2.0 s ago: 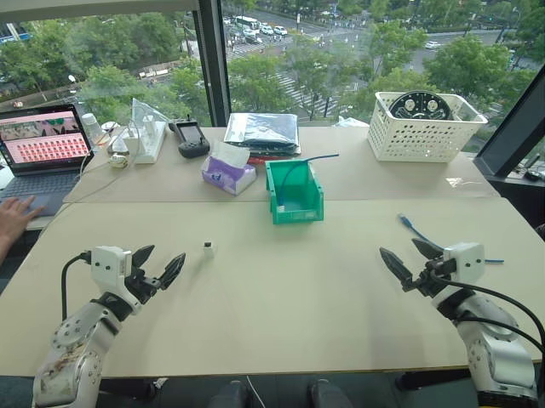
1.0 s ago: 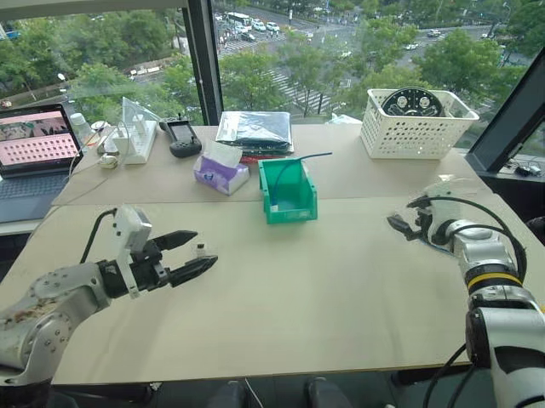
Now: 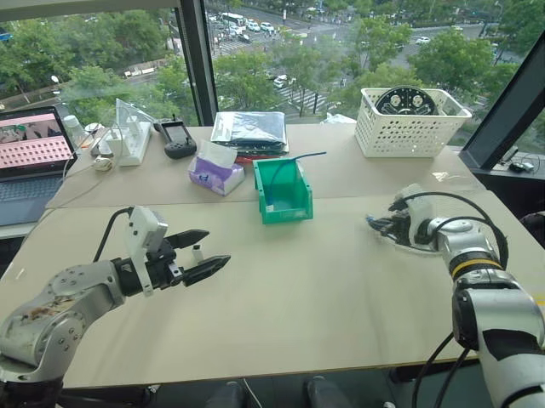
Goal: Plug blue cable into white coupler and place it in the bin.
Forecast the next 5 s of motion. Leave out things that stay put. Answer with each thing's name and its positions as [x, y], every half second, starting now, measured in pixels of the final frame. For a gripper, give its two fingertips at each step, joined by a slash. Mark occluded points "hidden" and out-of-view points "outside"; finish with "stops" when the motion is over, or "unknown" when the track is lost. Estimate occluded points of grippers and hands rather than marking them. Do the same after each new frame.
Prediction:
blue cable: [412, 246] [344, 252] [333, 265] [336, 266] [336, 266] [342, 264] [349, 246] [358, 237] [359, 234] [381, 196] [348, 187]
left gripper: [209, 232]/[231, 256] [223, 251]/[239, 283] [238, 261]/[249, 295] [281, 263]/[286, 298] [297, 266]/[300, 293] [301, 272]/[302, 279] [317, 254]/[319, 261] [330, 245]/[333, 251] [329, 245]/[331, 251] [276, 248]/[295, 272] [192, 267]/[221, 274]
right gripper: [373, 219]/[369, 224] [300, 259]/[301, 265] [301, 266]/[301, 281] [342, 250]/[335, 282] [364, 274]/[353, 305] [364, 292]/[347, 314] [348, 256]/[341, 266] [334, 232]/[335, 237] [335, 238]/[336, 243] [355, 201]/[358, 208] [328, 195]/[330, 201]

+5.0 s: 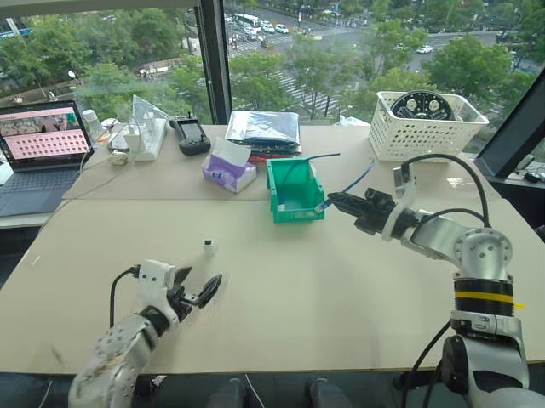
blue cable: [348, 187] [353, 186] [359, 185] [351, 191] [334, 217] [330, 224] [328, 224] [323, 224] [322, 223] [318, 224] [321, 178]
white coupler: [204, 249] [206, 248] [226, 247] [286, 252] [295, 260] [297, 262] [299, 263] [301, 264] [302, 266] [301, 269] [301, 225]
left gripper: [192, 267]/[221, 274] [205, 246]/[227, 249] [230, 242]/[239, 244] [294, 252]/[300, 260] [302, 260]/[308, 268] [304, 263]/[309, 271] [306, 264]/[311, 271] [307, 264]/[313, 272] [308, 266]/[313, 273] [306, 269]/[311, 275] [289, 254]/[304, 266]
right gripper: [328, 195]/[330, 201] [331, 194]/[334, 200] [335, 196]/[338, 202] [323, 210]/[326, 216] [309, 235]/[311, 241] [305, 244]/[308, 250] [304, 245]/[307, 251] [302, 246]/[305, 252] [303, 248]/[306, 254] [301, 251]/[303, 257] [302, 207]/[305, 213]

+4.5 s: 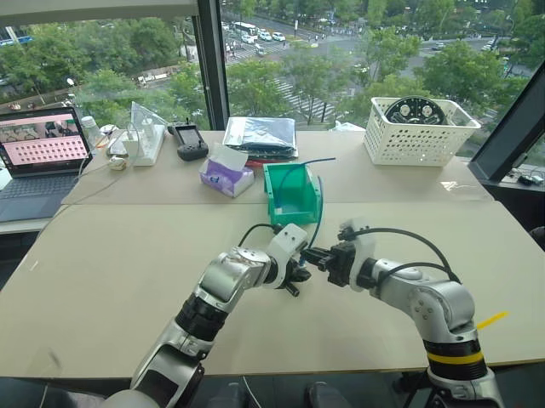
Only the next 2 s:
blue cable: [318, 224] [321, 178] [324, 133] [311, 158] [302, 168]
white coupler: [301, 269] [301, 225] [301, 182] [291, 197] [284, 203]
left gripper: [306, 269]/[311, 275] [289, 254]/[304, 266] [272, 239]/[296, 258] [235, 221]/[262, 239] [219, 222]/[244, 241]
right gripper: [301, 251]/[303, 257] [302, 207]/[305, 213] [304, 162]/[307, 168] [342, 184]/[330, 195] [368, 186]/[348, 199]

